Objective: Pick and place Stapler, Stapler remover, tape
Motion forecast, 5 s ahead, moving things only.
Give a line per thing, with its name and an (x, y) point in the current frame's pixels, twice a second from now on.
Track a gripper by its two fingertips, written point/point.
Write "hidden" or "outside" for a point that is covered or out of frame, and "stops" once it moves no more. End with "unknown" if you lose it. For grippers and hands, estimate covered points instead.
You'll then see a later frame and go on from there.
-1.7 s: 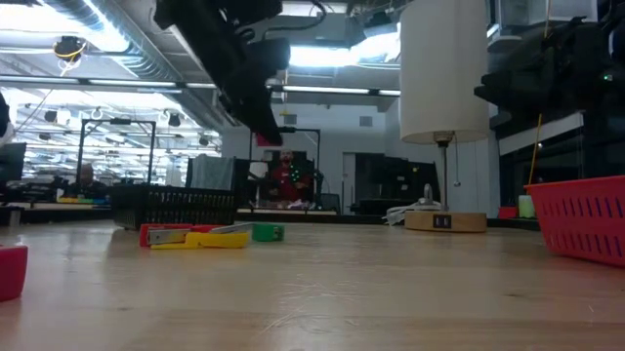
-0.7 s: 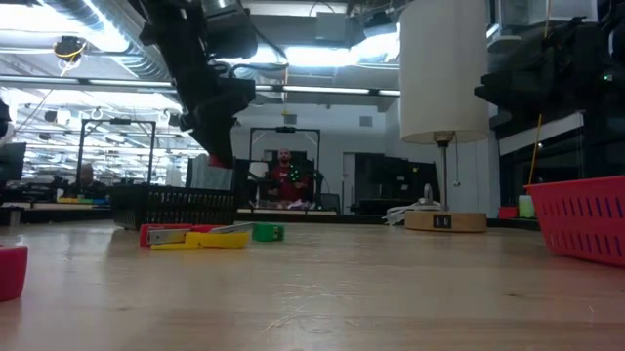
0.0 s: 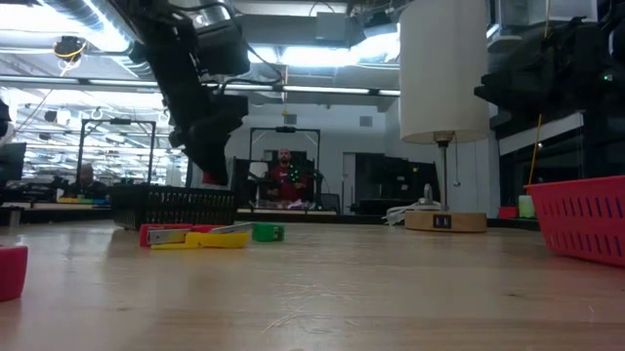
small green tape dispenser: (268, 232) (268, 232) (268, 232) (268, 232) (268, 232) (268, 232) (268, 232) (267, 232) (262, 232) (279, 153) (273, 64)
robot's left gripper: (222, 183)/(225, 183) (215, 186)/(218, 186) (202, 189)/(208, 190) (225, 173)/(230, 171) (277, 125)/(265, 123) (279, 178)/(259, 182) (286, 209)/(264, 214) (271, 242)/(251, 247) (265, 237)/(258, 238) (280, 157)/(276, 158) (274, 71)/(272, 70)

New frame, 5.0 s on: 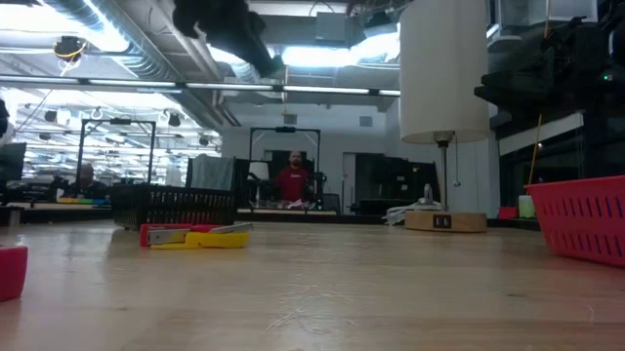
small green tape dispenser: (273, 64) (253, 77) (232, 90) (210, 122) (187, 167) (174, 194) hidden hidden hidden hidden hidden
robot's left gripper: (274, 71)/(272, 70) (256, 59)/(254, 57) (228, 74)/(227, 73) (211, 142)/(211, 143) (192, 182)/(191, 182) (185, 192)/(184, 193) (186, 191)/(186, 193) (220, 152)/(219, 149) (228, 133)/(222, 126) (193, 205)/(181, 199) (196, 201)/(191, 197)

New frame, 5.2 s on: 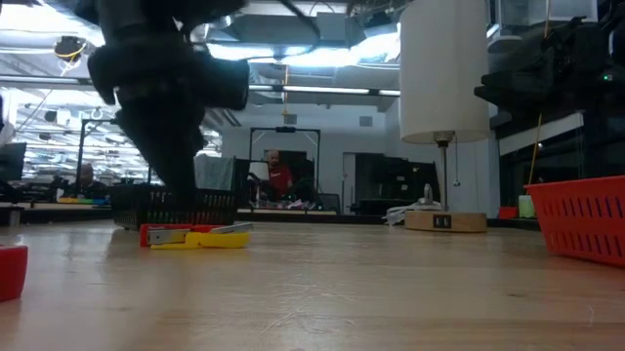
red stapler: (182, 235) (182, 235) (180, 229) (198, 167) (204, 118) (199, 117) (191, 150) (187, 182) (185, 199) (185, 211) (186, 214)
robot's left gripper: (197, 210)/(195, 206) (172, 252)/(167, 254) (174, 235)/(172, 234) (191, 183)/(190, 180) (205, 104)/(205, 100) (196, 116)/(197, 114) (185, 154)/(187, 155) (182, 186)/(185, 186) (177, 204)/(182, 205) (199, 188)/(204, 187) (223, 171)/(227, 167)

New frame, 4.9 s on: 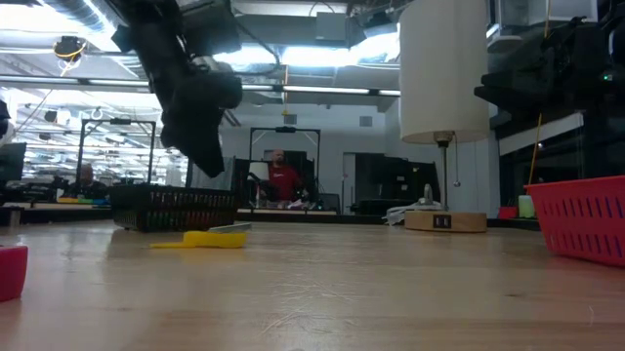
yellow stapler: (207, 238) (207, 238) (207, 238) (208, 238) (208, 238) (209, 238) (209, 196) (232, 99) (220, 99) (212, 128) (195, 167)
robot's left gripper: (217, 175)/(221, 171) (242, 151)/(243, 143) (238, 128)/(234, 117) (237, 199)/(233, 198) (225, 242)/(218, 249) (221, 252)/(219, 255) (228, 200)/(227, 200) (248, 103)/(250, 99) (233, 100)/(236, 98) (216, 132)/(220, 132) (199, 168)/(203, 169)

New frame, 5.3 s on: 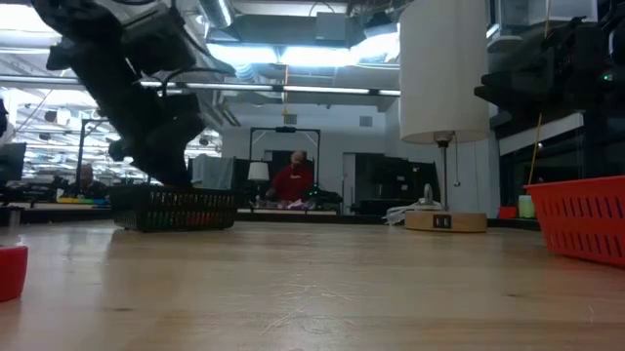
yellow stapler: (185, 190) (186, 196) (187, 201) stops
robot's left gripper: (187, 191)/(191, 191) (182, 201)/(188, 201) (203, 192)/(209, 189) (249, 139)/(250, 130) (243, 47)/(227, 30) (196, 40)/(155, 13) (84, 100)/(2, 74) (24, 113)/outside (37, 177)/outside (38, 239)/outside (26, 249)/outside

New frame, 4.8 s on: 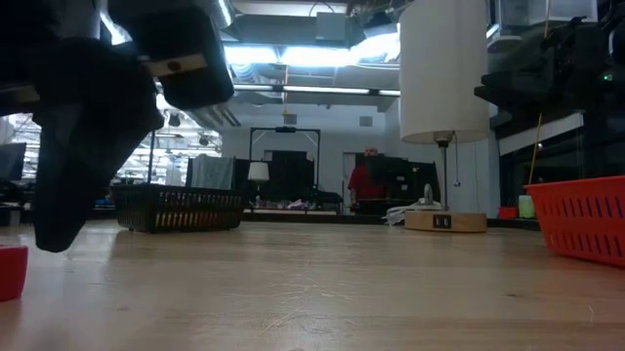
red stapler: (8, 272) (4, 269) (8, 258) (81, 253) (127, 253) (127, 253) (127, 253) (127, 253) (127, 253) (123, 254) (113, 255)
robot's left gripper: (51, 244)/outside (2, 259)/outside outside (19, 275)/(19, 275) (106, 217)/(106, 217) (197, 177)/(180, 177) (144, 184)/(115, 162) (151, 166)/(88, 188) (161, 213)/(112, 231) (168, 229)/(117, 251) (147, 253)/(108, 265)

